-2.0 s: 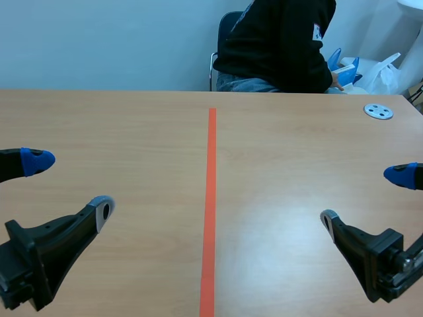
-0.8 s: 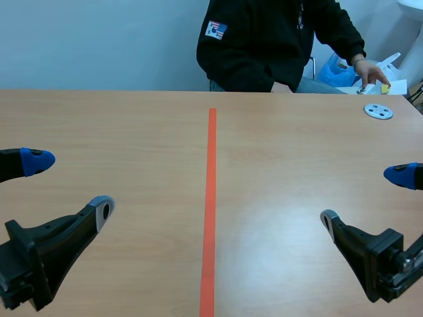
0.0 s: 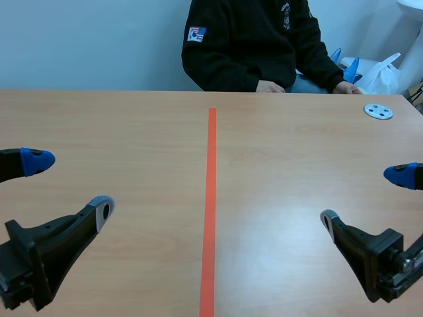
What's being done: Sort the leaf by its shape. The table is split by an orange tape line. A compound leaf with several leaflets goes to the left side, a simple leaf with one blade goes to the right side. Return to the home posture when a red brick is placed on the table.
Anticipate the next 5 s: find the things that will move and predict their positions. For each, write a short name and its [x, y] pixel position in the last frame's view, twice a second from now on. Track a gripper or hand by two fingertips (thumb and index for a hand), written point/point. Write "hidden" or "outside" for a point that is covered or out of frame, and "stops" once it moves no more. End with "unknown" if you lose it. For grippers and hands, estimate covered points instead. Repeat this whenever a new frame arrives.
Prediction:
tall white card with narrow leaf: hidden [298, 41] [194, 189] [209, 199] stops
hand on the left: [285, 90]/[284, 96] [293, 64]/[293, 72] [219, 199]/[187, 188] [223, 205]/[196, 218] [229, 214]/[180, 219] [257, 101]/[241, 112] [276, 94]/[271, 100] [291, 92]/[284, 96] [286, 93]/[281, 98] stops
hand on the right: [349, 92]/[362, 94] [349, 92]/[362, 94] [346, 94]/[358, 94] [345, 94]/[356, 94] [345, 94]/[357, 94] [350, 92]/[365, 94] [341, 92]/[354, 94] [317, 92]/[332, 94] [320, 93]/[332, 95] stops
robot's left gripper: [47, 160]/[101, 196] [47, 160]/[101, 196] [47, 160]/[101, 196] [47, 160]/[101, 196] [49, 167]/[102, 203] [61, 181]/[110, 227] [77, 185]/[121, 220] [125, 203]/[164, 234] [175, 199]/[213, 230] [193, 190]/[232, 218] [206, 199]/[210, 202]

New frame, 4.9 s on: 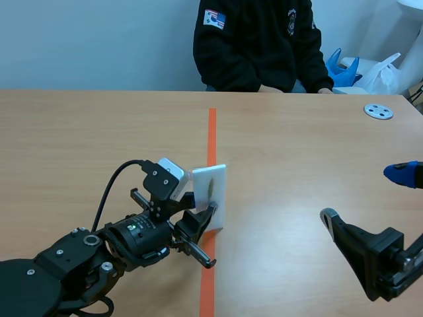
tall white card with narrow leaf: [210, 198] [212, 187] [194, 144] [90, 110] [44, 132] [23, 153] [23, 157] [24, 161] stops
small white card with green lobed leaf: hidden hidden [309, 93] [310, 93] [312, 92] [309, 92] [315, 93] [322, 94] [322, 94] [318, 93] [285, 128]
hand on the left: [284, 93]/[280, 98] [285, 93]/[280, 98] [291, 92]/[285, 97] [298, 92]/[291, 96] [295, 91]/[291, 96] [295, 92]/[290, 97] [299, 92]/[293, 97] [303, 92]/[297, 98] [304, 91]/[298, 98] [308, 92]/[302, 98] [285, 127]/[269, 130]
hand on the right: [320, 94]/[331, 95] [320, 93]/[332, 95] [321, 92]/[332, 94] [322, 92]/[332, 94] [323, 91]/[332, 94] [321, 92]/[332, 94] [326, 91]/[339, 94] [331, 91]/[346, 93] [330, 88]/[343, 90] [327, 88]/[339, 87] outside
robot's left gripper: [204, 198]/[212, 204] [208, 200]/[208, 200] [203, 151]/[204, 151] [92, 114]/[93, 114] [43, 135]/[44, 135] [19, 158]/[19, 158] [7, 164]/[32, 162] outside/[45, 133] [20, 111]/[72, 132] [75, 158]/[124, 192] [84, 176]/[133, 209]

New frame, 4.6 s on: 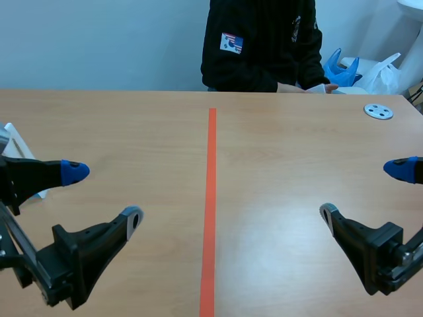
small white card with green lobed leaf: [317, 93] [277, 137] [237, 181] [206, 217] [207, 224] [208, 230] [208, 230] [205, 233] [206, 230] [224, 205] [242, 179]
hand on the left: [309, 92]/[303, 98] [279, 135]/[260, 139] [248, 178]/[218, 179] [226, 203]/[188, 204] [241, 157]/[212, 161] [256, 110]/[236, 119] [285, 94]/[278, 100] [282, 93]/[276, 100] stops
hand on the right: [327, 88]/[338, 87] outside outside outside outside [328, 94]/[341, 94] stops
robot's right gripper: [327, 212]/[385, 173] [327, 212]/[385, 173] [327, 212]/[385, 173] [327, 212]/[385, 173] [327, 214]/[385, 175] [316, 214]/[362, 172] [253, 251]/[286, 204] [200, 261]/[234, 215] [179, 264]/[203, 231] [200, 244]/[207, 234] [208, 218]/[210, 215]

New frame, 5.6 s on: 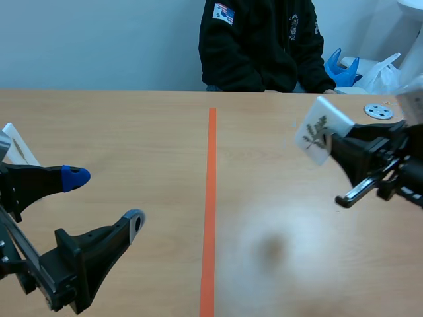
small white card with green lobed leaf: [324, 131] [387, 133] [389, 157] [389, 170] [389, 184] stops
small white card with round leaf: hidden hidden hidden hidden hidden hidden hidden hidden hidden [257, 148] [205, 215]
hand on the left: [279, 93]/[274, 100] [279, 93]/[274, 100] [280, 93]/[274, 100] outside outside outside outside outside outside [257, 138]/[243, 152] [225, 206]/[185, 207]
robot's left gripper: [84, 176]/[133, 209] [84, 176]/[133, 209] [84, 176]/[133, 209] [84, 176]/[133, 209] [84, 176]/[133, 209] [84, 176]/[133, 209] [84, 177]/[133, 209] [82, 177]/[130, 213] [60, 175]/[108, 210] [59, 178]/[108, 213] [59, 178]/[108, 213]
robot's right gripper: [322, 138]/[325, 136] [387, 136]/[390, 135] [387, 157]/[390, 157] [391, 170]/[395, 170] [379, 172]/[408, 174] [398, 137]/outside [381, 146]/outside [337, 191]/[394, 153] [334, 205]/[389, 165] stops

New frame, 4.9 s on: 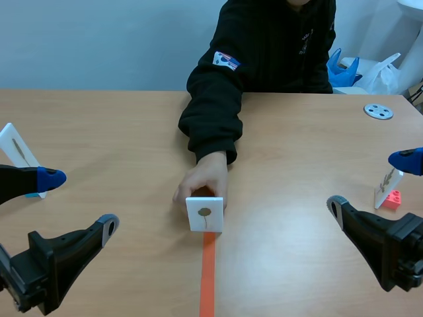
small white card with round leaf: [205, 215] [205, 215] [205, 215] [205, 215] [205, 215] [205, 215] [210, 218] [213, 205] [187, 189] [96, 195] [46, 194]
hand on the left: [223, 209]/[186, 209] [233, 193]/[181, 201] [284, 90]/[267, 98] [301, 52]/[298, 60] [294, 57]/[293, 64] [291, 92]/[286, 97] [293, 93]/[286, 98] [293, 93]/[286, 98] [293, 93]/[286, 98] [294, 93]/[287, 99] [298, 93]/[292, 99]
hand on the right: outside outside [292, 82]/[303, 83] [283, 81]/[292, 83] [269, 79]/[275, 83] outside outside outside outside outside [353, 85]/[363, 87]
robot's left gripper: [59, 178]/[108, 213] [59, 178]/[108, 213] [77, 190]/[122, 227] [124, 202]/[164, 236] [166, 203]/[200, 240] [204, 205]/[237, 245] [207, 216]/[219, 229] [211, 219]/[212, 220] [190, 181]/[190, 181] [89, 196]/[90, 196] [46, 193]/[46, 194]

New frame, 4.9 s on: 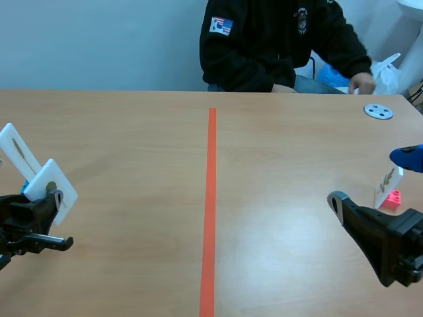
small white card with round leaf: [51, 192] [27, 199] [28, 204] stops
large white card with branched leaf: hidden hidden hidden [352, 88] [329, 75] [314, 67] [304, 78] [269, 125] [233, 172] [211, 201] [211, 201]
hand on the left: [297, 93]/[291, 99] [303, 93]/[295, 100] [303, 93]/[296, 100] [305, 91]/[300, 97] [311, 85]/[307, 92] [313, 82]/[311, 89] [305, 94]/[300, 100] [278, 140]/[254, 146] [250, 186]/[208, 192] [245, 187]/[188, 190] [278, 104]/[263, 108]
hand on the right: [351, 92]/[362, 95] [360, 56]/[366, 56] [356, 76]/[363, 77] [348, 81]/[353, 85] [333, 67]/[334, 71] [323, 59]/[321, 64] [321, 59]/[319, 65] outside outside outside outside
robot's left gripper: [50, 192]/[51, 192] [26, 199]/[26, 199] [19, 203]/[23, 202] outside/[50, 183] [23, 168]/[76, 180] [82, 161]/[132, 196] [97, 178]/[144, 218] [97, 178]/[144, 218] [96, 174]/[143, 212] stops
robot's right gripper: [335, 200]/[391, 162] [335, 200]/[391, 162] [335, 200]/[391, 162] [335, 200]/[391, 162] [335, 200]/[391, 162] [335, 200]/[391, 162] [335, 200]/[391, 162] [335, 200]/[391, 162] [335, 200]/[391, 162] [335, 200]/[391, 162] [315, 199]/[361, 160]

